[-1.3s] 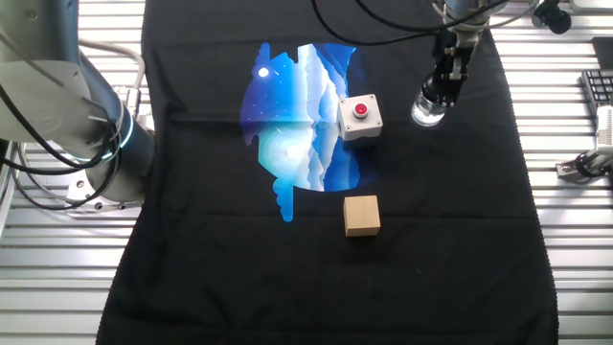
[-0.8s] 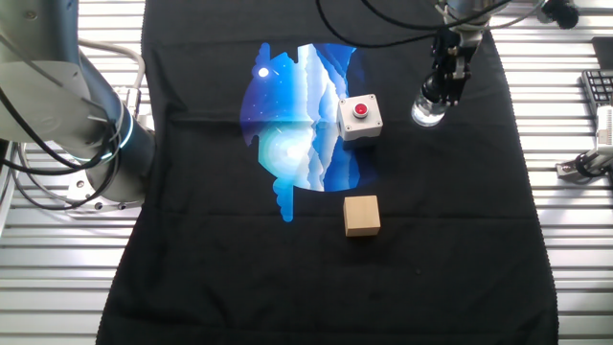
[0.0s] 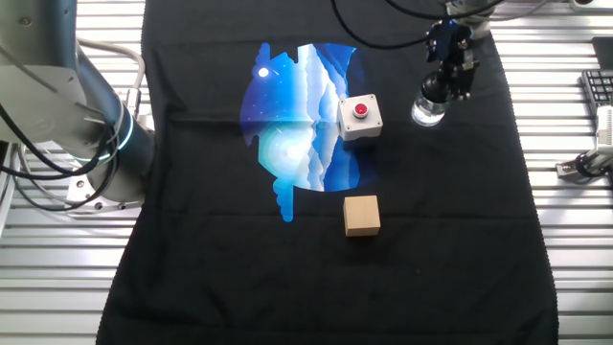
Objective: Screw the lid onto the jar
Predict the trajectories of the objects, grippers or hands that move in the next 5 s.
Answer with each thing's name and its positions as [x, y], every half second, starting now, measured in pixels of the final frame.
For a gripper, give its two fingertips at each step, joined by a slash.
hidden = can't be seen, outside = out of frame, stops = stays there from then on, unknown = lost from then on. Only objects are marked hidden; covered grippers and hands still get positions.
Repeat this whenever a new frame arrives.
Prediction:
robot gripper: [428, 65]/[458, 100] [425, 66]/[460, 99] [422, 67]/[462, 98] [419, 69]/[464, 96] [417, 72]/[466, 94] stops

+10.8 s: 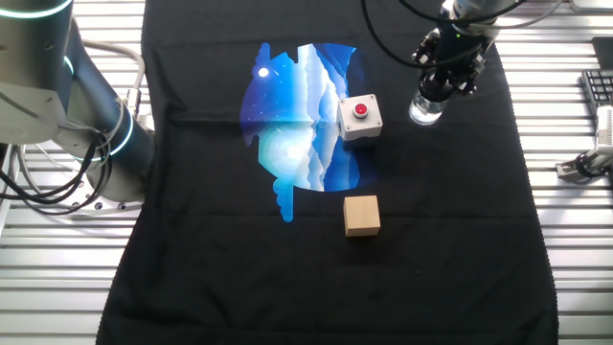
robot gripper: [421, 78]/[451, 95] [422, 77]/[451, 95] [422, 77]/[450, 96] [423, 76]/[449, 97] [425, 75]/[448, 98] [426, 74]/[447, 99] [428, 74]/[445, 100] [430, 74]/[444, 101] [431, 74]/[443, 102] stops

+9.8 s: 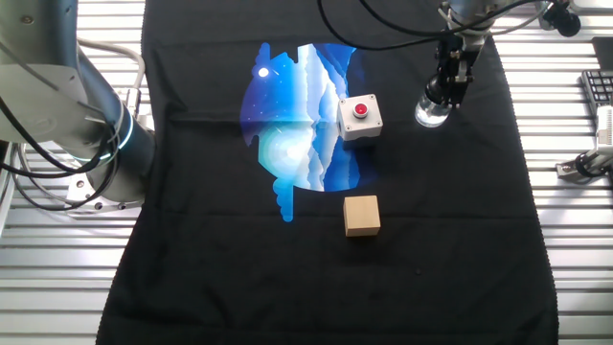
robot gripper: [438, 70]/[448, 108] [437, 70]/[450, 108] [432, 71]/[456, 106] [426, 71]/[462, 102] [424, 74]/[463, 99] [423, 76]/[464, 97] [424, 78]/[464, 97] [424, 79]/[464, 98] [426, 80]/[461, 98] stops

